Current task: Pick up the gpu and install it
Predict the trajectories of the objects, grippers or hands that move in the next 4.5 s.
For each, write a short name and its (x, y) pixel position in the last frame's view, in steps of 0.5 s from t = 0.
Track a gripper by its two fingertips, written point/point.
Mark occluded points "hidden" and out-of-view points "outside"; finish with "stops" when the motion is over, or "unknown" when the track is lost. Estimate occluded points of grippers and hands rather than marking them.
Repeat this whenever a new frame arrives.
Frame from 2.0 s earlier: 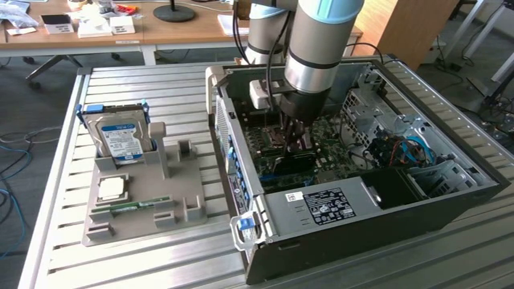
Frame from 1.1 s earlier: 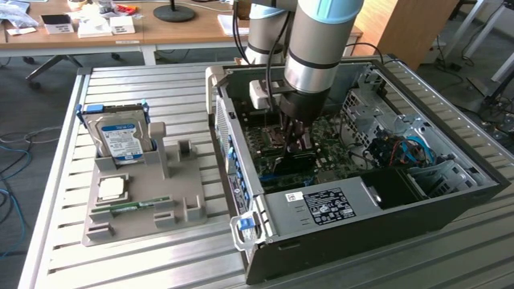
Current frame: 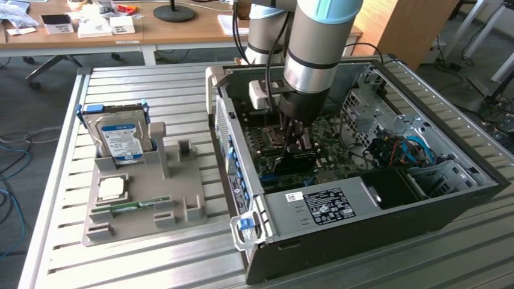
gripper: (287, 156)/(287, 156) (287, 156)/(287, 156) (286, 156)/(286, 156) (286, 156)/(286, 156) (286, 156)/(286, 156) (287, 155)/(287, 155) (287, 152)/(288, 152) (288, 148)/(289, 148) (290, 143)/(290, 143) (291, 139)/(291, 139)

